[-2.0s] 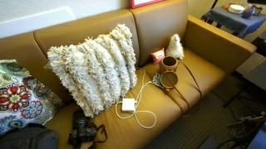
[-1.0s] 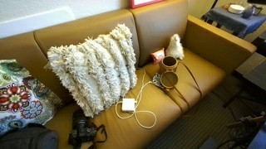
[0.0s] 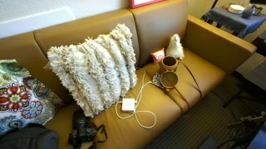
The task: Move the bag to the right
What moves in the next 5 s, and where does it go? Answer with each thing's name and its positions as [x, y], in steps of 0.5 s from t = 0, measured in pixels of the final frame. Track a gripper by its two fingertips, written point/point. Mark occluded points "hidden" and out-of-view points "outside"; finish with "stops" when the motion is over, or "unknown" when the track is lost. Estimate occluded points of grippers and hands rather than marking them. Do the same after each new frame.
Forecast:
gripper: outside [264, 0]/outside outside outside outside outside outside outside [200, 12]/[183, 10] [201, 18]/[184, 18] [200, 44]/[184, 48]

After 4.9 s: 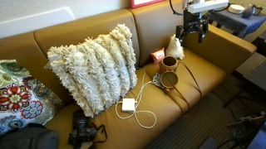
gripper: [199, 42]/[184, 46] [196, 47]/[180, 50] [179, 53]/[165, 54] [174, 48]/[161, 49] [175, 43]/[161, 43] [175, 47]/[162, 49] [179, 59]/[166, 61] [181, 61]/[167, 63] [178, 52]/[164, 54] [178, 46]/[164, 47] [176, 56]/[162, 58]

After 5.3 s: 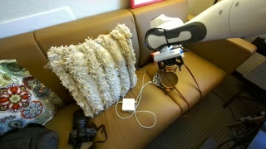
gripper: [180, 71]/[167, 73] [189, 75]/[175, 78] [190, 67]/[176, 71] [177, 57]/[163, 58] [166, 47]/[154, 43] [170, 54]/[160, 50] [174, 61]/[163, 57] [177, 68]/[166, 64] [169, 60]/[158, 56] [170, 59]/[159, 55] [178, 64]/[168, 60]

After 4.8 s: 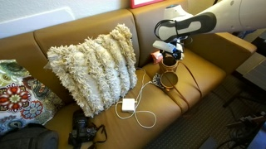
gripper: [176, 63]/[165, 59] [182, 66]/[171, 63] [187, 72]/[176, 69] [188, 74]/[177, 71] [179, 63]/[168, 59] [178, 64]/[166, 62] [175, 62]/[164, 59] [168, 58]/[161, 51] [171, 62]/[164, 54] [171, 66]/[165, 58] [172, 66]/[166, 58]

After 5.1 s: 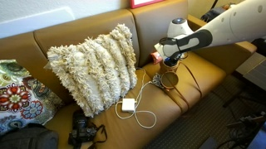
gripper: [172, 65]/[166, 58] [171, 62]/[166, 54] [171, 58]/[166, 50] [170, 57]/[165, 48] [172, 59]/[167, 50] [173, 61]/[168, 53] [174, 63]/[169, 55] [177, 68]/[172, 60] [179, 70]/[173, 64] [179, 71]/[175, 66] [177, 70]/[176, 68]

